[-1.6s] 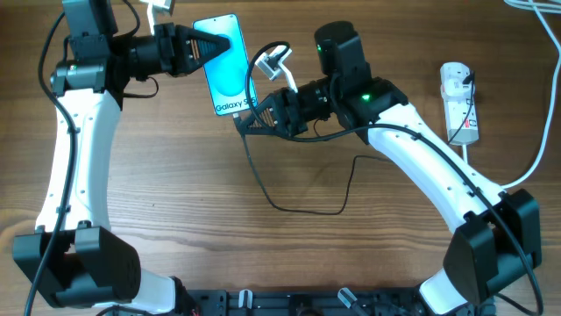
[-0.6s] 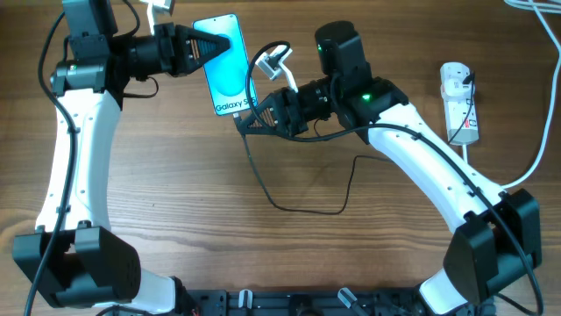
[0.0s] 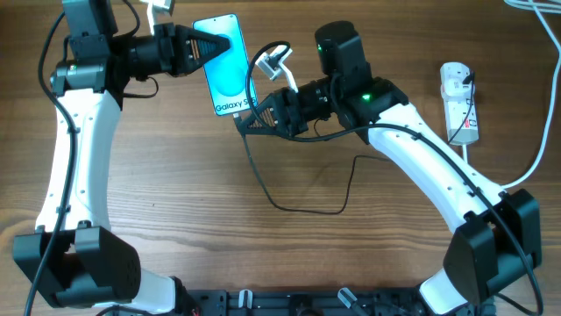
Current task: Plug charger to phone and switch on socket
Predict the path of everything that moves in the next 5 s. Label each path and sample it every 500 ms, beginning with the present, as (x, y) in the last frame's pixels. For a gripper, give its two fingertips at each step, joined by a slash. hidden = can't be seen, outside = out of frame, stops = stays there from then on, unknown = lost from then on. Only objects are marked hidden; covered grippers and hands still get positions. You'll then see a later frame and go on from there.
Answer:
black charging cable plug: (238, 123) (242, 122) (244, 121) (245, 120) (249, 118) (248, 118) (246, 119) stops
robot's right gripper: (241, 128)/(241, 128) (242, 127)/(242, 127) (246, 125)/(246, 125) (246, 125)/(246, 125) (250, 120)/(250, 119) (249, 120)/(249, 120) (247, 124)/(248, 124) stops

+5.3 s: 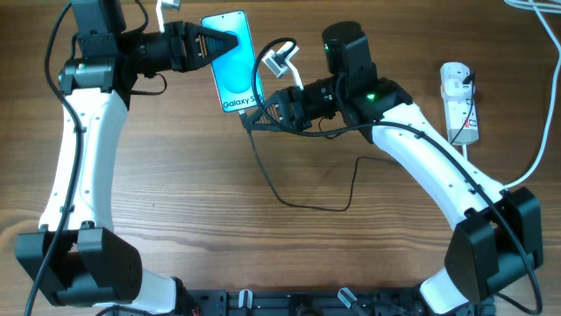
blue-screen Galaxy phone: (232, 61) (231, 61) (228, 61) (226, 60) (220, 52) (213, 43) (209, 38) (205, 32) (213, 33) (221, 33) (222, 33)
black charging cable plug: (245, 119) (245, 119) (245, 118) (246, 115) (248, 108) (250, 100) (249, 93) (246, 85) stops
robot's left gripper: (237, 43)/(237, 43) (234, 42)/(234, 42) (231, 42)/(232, 41) (228, 41)/(228, 41) (227, 38)/(228, 38) (215, 23)/(215, 23) (210, 22)/(210, 22) (202, 13)/(202, 12) (210, 13)/(211, 12) (216, 14)/(216, 13) (216, 10)/(216, 9)
robot's right gripper: (246, 123)/(246, 123) (246, 122)/(246, 122) (247, 120)/(247, 120) (250, 117)/(250, 117) (255, 112)/(255, 112) (253, 104)/(253, 104) (251, 98)/(251, 98) (248, 89)/(248, 89) stops

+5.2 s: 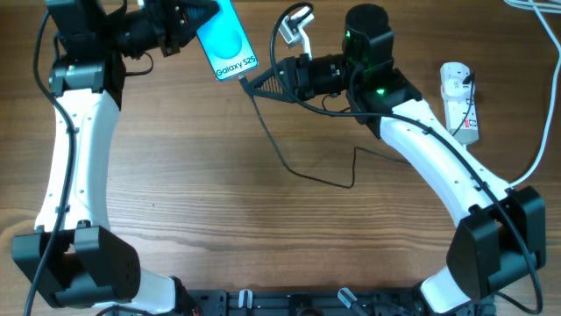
blue-screen Galaxy phone: (222, 32) (220, 31) (218, 28) (219, 29) (220, 30) (223, 32) (227, 32) (232, 32) (240, 35) (244, 46) (247, 80)
black charging cable plug: (246, 84) (245, 83) (245, 86) (246, 85) (246, 85) (246, 85) (249, 85) (255, 86) (260, 89) (260, 100) (259, 127)
robot's left gripper: (217, 10)/(217, 10) (216, 8)/(216, 7) (214, 4)/(214, 4) (214, 5)/(214, 4) (217, 8)/(217, 7) (222, 9)/(222, 8) (222, 9)/(222, 8) (233, 9)/(233, 8) (241, 14)/(241, 14) (243, 21)/(243, 21) (252, 63)/(253, 62)
robot's right gripper: (248, 89)/(248, 89) (248, 89)/(248, 89) (248, 91)/(248, 91) (249, 90)/(249, 90) (249, 90)/(249, 90) (249, 90)/(249, 90) (253, 88)/(253, 88) (259, 88)/(259, 88) (260, 91)/(260, 91) (261, 96)/(261, 96) (260, 99)/(264, 102)

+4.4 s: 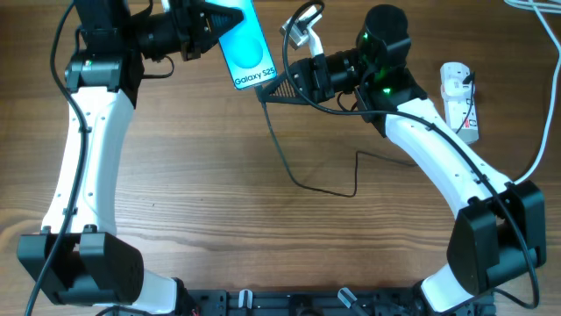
blue-screen Galaxy phone: (243, 39) (246, 73) (250, 107) (264, 125) (260, 130) (269, 133) stops
black charging cable plug: (260, 94) (259, 122) (258, 150) (267, 163) (262, 166) stops
robot's left gripper: (243, 21)/(243, 20) (252, 48)/(253, 47) (245, 87)/(246, 87) (267, 113)/(267, 113) (259, 117)/(260, 116) (254, 119)/(261, 115) (206, 83)/(236, 74) (180, 59)/(223, 53) stops
robot's right gripper: (261, 96)/(261, 96) (260, 97)/(261, 99) (276, 106)/(294, 110) (285, 114)/(306, 116) (285, 115)/(307, 117) (287, 117)/(309, 119) (319, 98)/(342, 97) (515, 77)/(516, 77) (507, 92)/(508, 92) (478, 104)/(478, 104) (473, 102)/(473, 102)

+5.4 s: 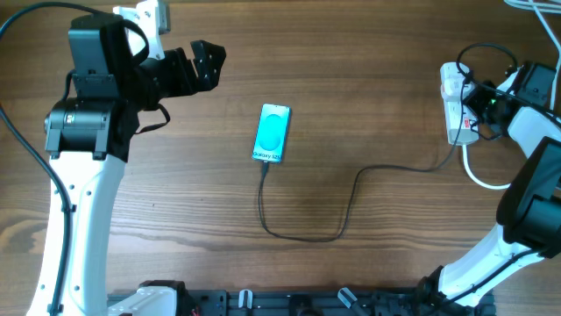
robot's right gripper: (472, 99)/(472, 99) (472, 99)/(473, 99) (473, 100)/(473, 100) (470, 102)/(471, 102) (472, 99)/(472, 99) (472, 99)/(472, 99) (473, 99)/(473, 100) (471, 100)/(471, 100) (470, 100)/(470, 100) outside (437, 82)/(461, 85)

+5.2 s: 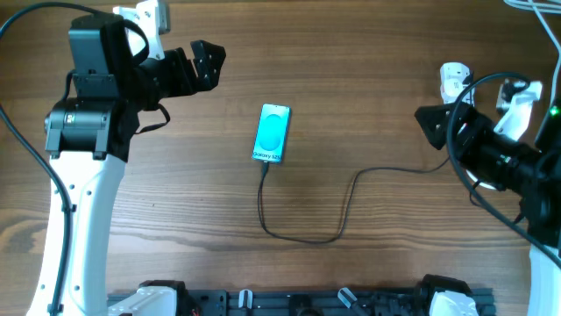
robot's left gripper: (179, 59)/(222, 53) (179, 59)/(222, 53) (179, 59)/(222, 52) (179, 59)/(222, 52) (179, 59)/(222, 52) (173, 71)/(217, 63) (164, 133)/(209, 137) (169, 163)/(212, 169) stops
robot's right gripper: (418, 112)/(449, 135) (415, 107)/(443, 138) (392, 156)/(422, 163) (401, 160)/(437, 164) (404, 159)/(442, 161) stops

